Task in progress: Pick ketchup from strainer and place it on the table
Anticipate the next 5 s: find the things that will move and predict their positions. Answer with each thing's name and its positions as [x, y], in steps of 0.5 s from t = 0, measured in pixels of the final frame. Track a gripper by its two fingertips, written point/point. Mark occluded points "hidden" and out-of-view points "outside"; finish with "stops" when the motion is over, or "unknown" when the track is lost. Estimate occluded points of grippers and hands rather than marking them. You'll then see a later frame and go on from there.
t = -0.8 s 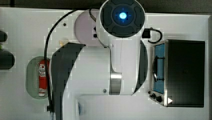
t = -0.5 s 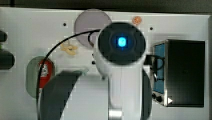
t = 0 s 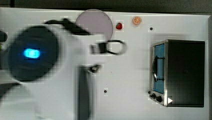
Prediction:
red ketchup bottle: hidden [45, 77] [45, 77] [45, 77] [45, 77] [45, 75] [39, 73] [26, 68] [51, 54] [96, 45] [120, 48]
gripper: [93, 63]/[72, 50] [42, 74]/[22, 71] [29, 80]/[11, 81] [41, 78]/[26, 79] [50, 80]/[36, 80] [49, 78]/[39, 78] [45, 77]/[35, 77] [31, 74]/[19, 72] [48, 62]/[35, 60] [101, 47]/[91, 42] [129, 52]/[118, 46]

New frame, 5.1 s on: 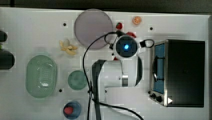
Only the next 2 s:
red ketchup bottle: [123, 50] [109, 65] [107, 66] [107, 66] hidden
gripper: [128, 56]/[117, 51] [115, 72]/[106, 69] [115, 72]/[101, 67] [120, 63]/[106, 56] [125, 48]/[108, 36]

